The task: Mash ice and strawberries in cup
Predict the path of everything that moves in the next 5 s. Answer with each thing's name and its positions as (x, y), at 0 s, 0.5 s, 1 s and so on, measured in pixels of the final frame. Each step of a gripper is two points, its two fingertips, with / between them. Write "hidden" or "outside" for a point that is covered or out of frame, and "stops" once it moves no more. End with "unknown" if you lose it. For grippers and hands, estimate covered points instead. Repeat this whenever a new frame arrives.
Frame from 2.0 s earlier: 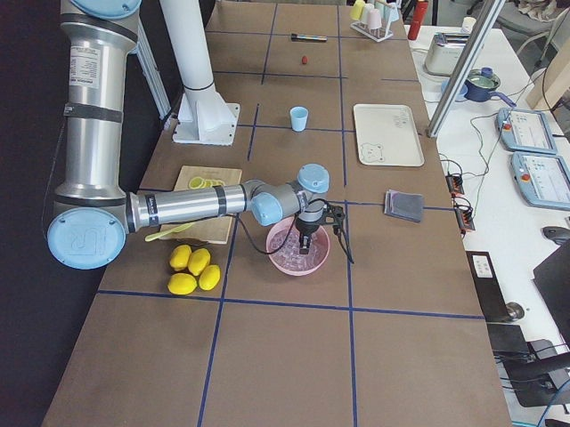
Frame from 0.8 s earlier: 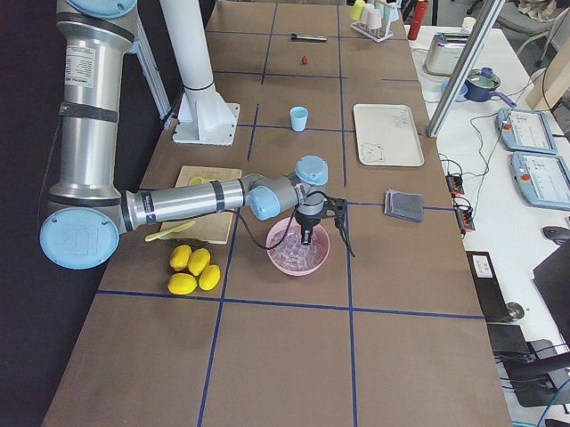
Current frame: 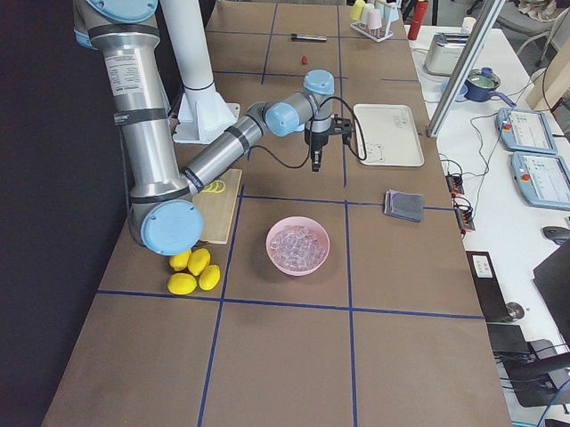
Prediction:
clear ice cube: (315, 170) (309, 150) (304, 130) (298, 110) (299, 108) hidden hidden hidden hidden hidden hidden
robot's left gripper: outside outside outside outside outside outside outside outside outside outside outside/(310, 5)
robot's right gripper: (315, 165)/(315, 170) (303, 126)/(303, 130) (298, 108)/(297, 112) (297, 106)/(297, 109) (299, 106)/(299, 109) (299, 106)/(299, 109) (299, 105)/(299, 109) (299, 101)/(298, 110) (300, 96)/(299, 108) (312, 96)/(311, 109) (331, 114)/(332, 129)

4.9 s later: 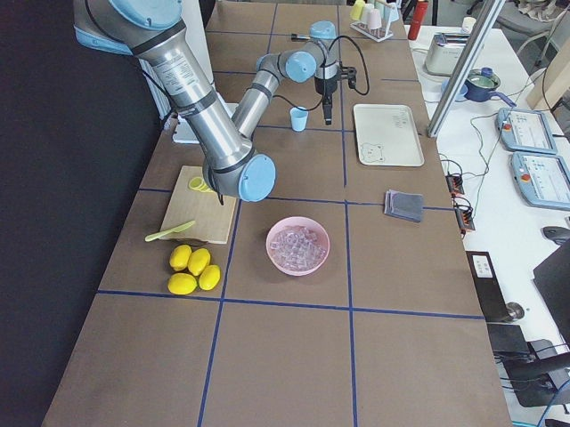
robot's left gripper: outside/(311, 1) (310, 8)/(309, 14) (309, 19)/(309, 26) (307, 29)/(307, 37) (305, 41)/(306, 50) (305, 52)/(306, 60) (305, 57)/(305, 66) stops
robot's right gripper: (328, 110)/(328, 124) (339, 141)/(343, 158) (341, 182)/(348, 202) (348, 229)/(357, 256) (338, 251)/(348, 281) stops

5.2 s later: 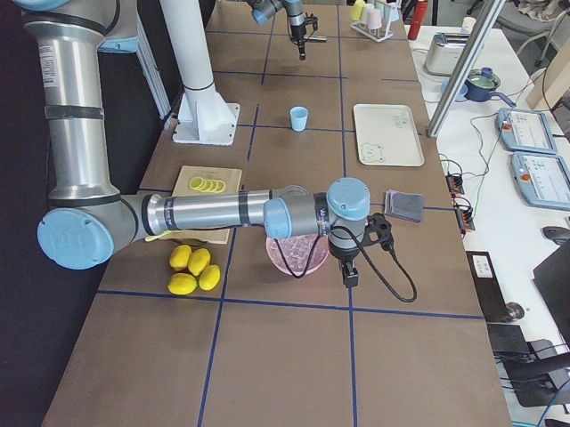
red strawberry: (302, 56) (306, 62) (309, 68) (306, 85) (303, 102) (300, 108) hidden hidden hidden hidden hidden
robot's left gripper: (303, 58)/(303, 61) (304, 54)/(304, 57) (308, 70)/(310, 73) (305, 94)/(307, 97) (302, 105)/(304, 108) (298, 108)/(299, 112) (298, 108)/(299, 112) (297, 101)/(301, 112) (304, 90)/(307, 101) (317, 65)/(318, 76) (326, 43)/(325, 53)
robot's right gripper: (338, 251)/(347, 281) (337, 253)/(345, 283) (331, 260)/(338, 291) (328, 263)/(336, 294) stops

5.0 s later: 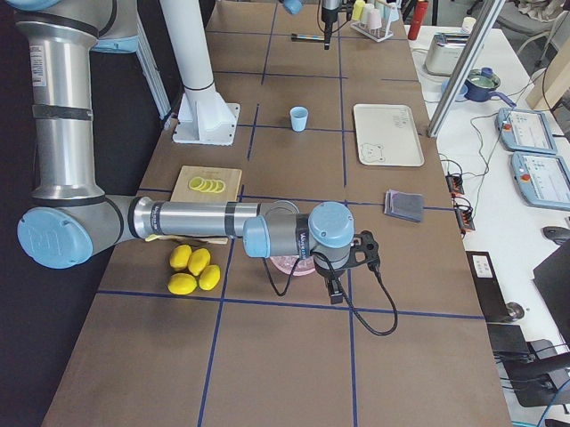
black-tipped steel muddler: (309, 37) (309, 37) (309, 37) (309, 37) (309, 37) (309, 37) (309, 37) (310, 37) (310, 37) (312, 36) (326, 24)
robot's left gripper: (327, 42)/(325, 52) (324, 20)/(321, 29) (320, 24)/(318, 32) (319, 30)/(319, 37) (318, 34)/(318, 41) (318, 35)/(317, 43) (316, 37)/(315, 44) (316, 37)/(315, 45) (315, 41)/(315, 44) (319, 40)/(318, 42) (331, 29)/(330, 31)

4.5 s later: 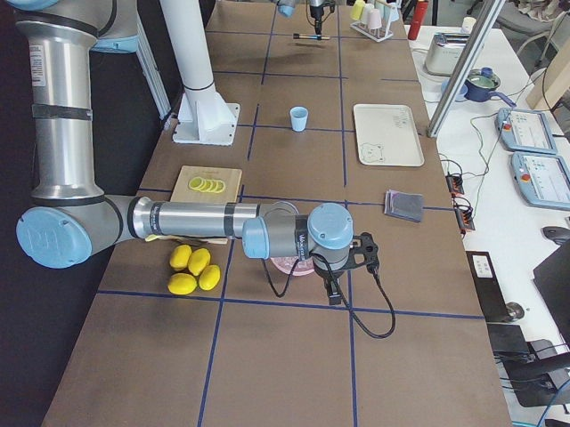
black-tipped steel muddler: (311, 36) (325, 24) (338, 13) (337, 23) (336, 33) (330, 45) (318, 58) (306, 70) (303, 77) (306, 81) (308, 86)
robot's left gripper: (318, 40)/(318, 42) (331, 30)/(330, 32) (349, 10)/(348, 13) (356, 9)/(354, 12) (348, 21)/(346, 23) (341, 47)/(338, 48) (328, 52)/(325, 54) (310, 64)/(307, 67) (309, 66)/(306, 68) (312, 72)/(308, 74) (318, 77)/(315, 80)
robot's right gripper: (326, 264)/(332, 296) (327, 262)/(333, 294) (324, 258)/(330, 290) (321, 257)/(327, 289) (320, 256)/(326, 288) (318, 258)/(324, 291) stops

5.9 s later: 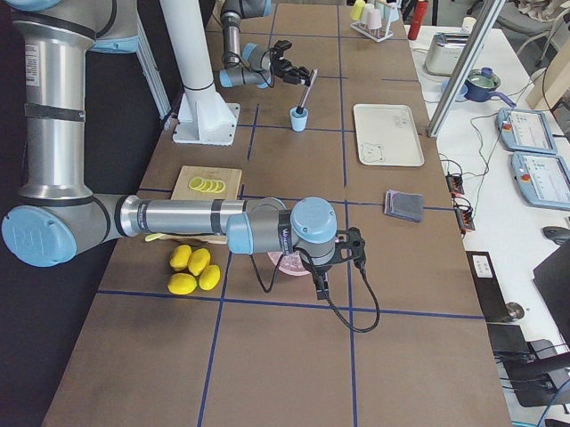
black-tipped steel muddler: (306, 93) (307, 96) (308, 97) (308, 97) (308, 92) (308, 75) (312, 59) (318, 49) (323, 45) (317, 37) (312, 30)
robot's left gripper: (313, 84)/(310, 86) (313, 87)/(310, 90) (314, 88)/(310, 91) (314, 90)/(311, 92) (314, 87)/(311, 90) (313, 65)/(310, 67) (318, 43)/(314, 44) (329, 41)/(326, 41) (333, 38)/(330, 38) (330, 25)/(329, 25) (321, 25)/(321, 26)

